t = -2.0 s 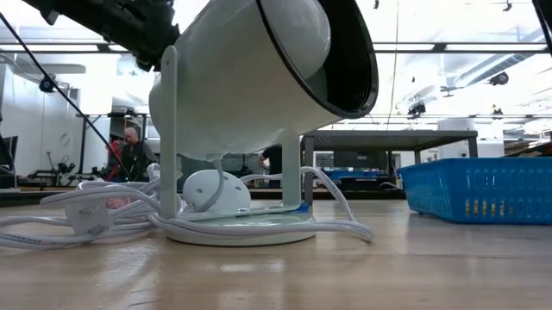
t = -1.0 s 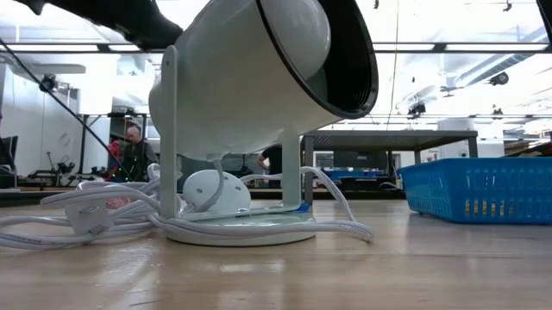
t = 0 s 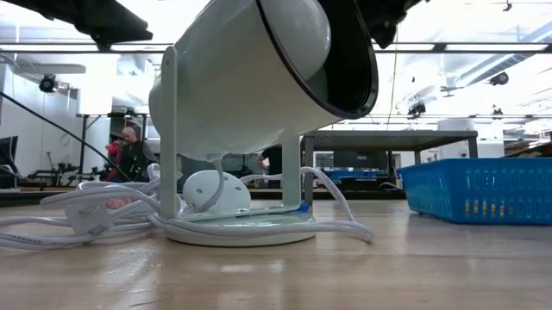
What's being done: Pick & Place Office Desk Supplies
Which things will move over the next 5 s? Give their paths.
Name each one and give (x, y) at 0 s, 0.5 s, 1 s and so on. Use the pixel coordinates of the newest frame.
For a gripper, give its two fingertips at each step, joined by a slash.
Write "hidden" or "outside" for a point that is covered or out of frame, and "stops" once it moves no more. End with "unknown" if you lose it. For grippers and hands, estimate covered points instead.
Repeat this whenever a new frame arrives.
blue-handled scissors: (295, 208) (295, 208) (295, 208) (295, 208) (295, 208) (295, 208) (295, 208) (295, 208) (295, 208) (288, 207) (282, 206)
robot's left gripper: (153, 36)/(148, 26) (153, 46)/(148, 38) (153, 46)/(148, 39) (153, 47)/(148, 39) (153, 47)/(148, 39) (153, 47)/(148, 40) (152, 49)/(147, 42) (152, 50)/(146, 42) (152, 50)/(146, 43) stops
robot's right gripper: (329, 40)/(330, 43) (355, 54)/(356, 58) (346, 75)/(347, 77) (342, 112)/(343, 113) (332, 138)/(332, 139) (314, 178)/(315, 175) (313, 198)/(311, 188) (302, 188)/(298, 181) (305, 192)/(301, 187) (296, 211)/(292, 205) (296, 220)/(293, 214)

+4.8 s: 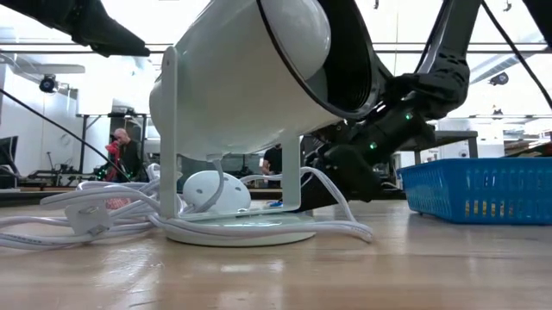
blue-handled scissors: (281, 206) (283, 207) (284, 207) (286, 207) (299, 205) (307, 185) (308, 162) hidden hidden hidden hidden
robot's right gripper: (290, 217)/(287, 211) (306, 229)/(303, 224) (307, 230)/(305, 227) (306, 226)/(306, 225) (310, 207)/(310, 206) (309, 182)/(309, 181) (306, 135)/(306, 135) (320, 53)/(320, 53) (360, 51)/(360, 53) (453, 37)/(453, 39) outside

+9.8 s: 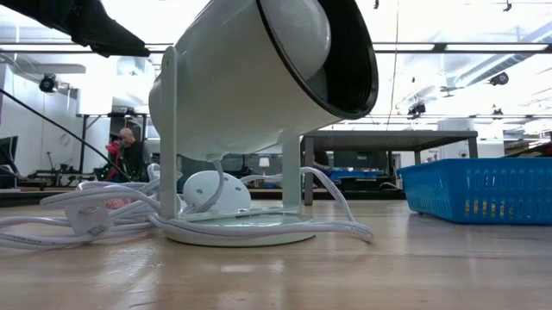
robot's right gripper: outside (414, 5)/(415, 13) (435, 16)/(434, 24) (440, 26)/(443, 33) (447, 28)/(449, 34) (440, 68)/(444, 75) (445, 45)/(451, 57) (458, 44)/(460, 63) (506, 78)/(519, 94) (524, 89)/(539, 99) (520, 71)/(514, 78)

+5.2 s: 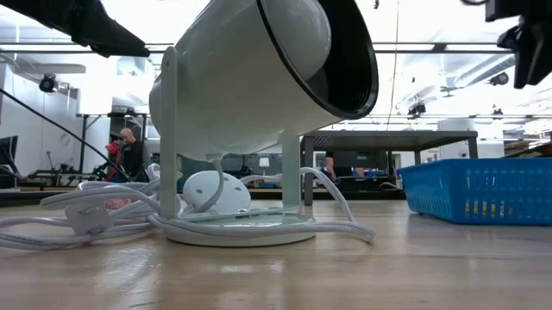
red plastic basket: (532, 182) (532, 182) (532, 182) (532, 182) (532, 182) (531, 182) (528, 183) (535, 158) (542, 130) (506, 97) (464, 106)
robot's right gripper: (529, 84)/(517, 87) (514, 108)/(495, 111) (516, 128)/(493, 133) (527, 154)/(502, 159) (518, 178)/(496, 179) (523, 184)/(511, 184) (518, 184)/(517, 184) (524, 153)/(524, 153) (544, 131)/(544, 131) (489, 97)/(488, 97) (447, 97)/(447, 97)

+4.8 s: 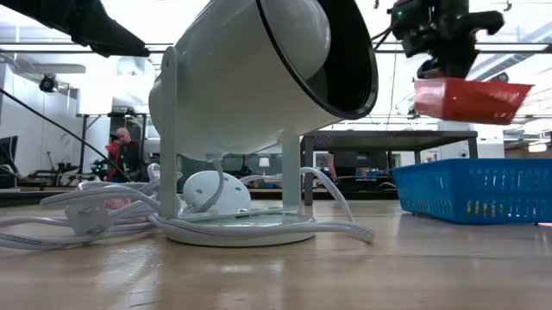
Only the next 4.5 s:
red plastic basket: (471, 101) (454, 114) (420, 112) (419, 112) stops
robot's right gripper: (453, 95)/(453, 95) (438, 105)/(438, 105) (411, 113)/(411, 113) (416, 119)/(416, 119) (416, 118)/(415, 120) (396, 82)/(397, 83) (402, 59)/(402, 62) (428, 81)/(427, 86) (433, 102)/(430, 104) (424, 79)/(421, 83)

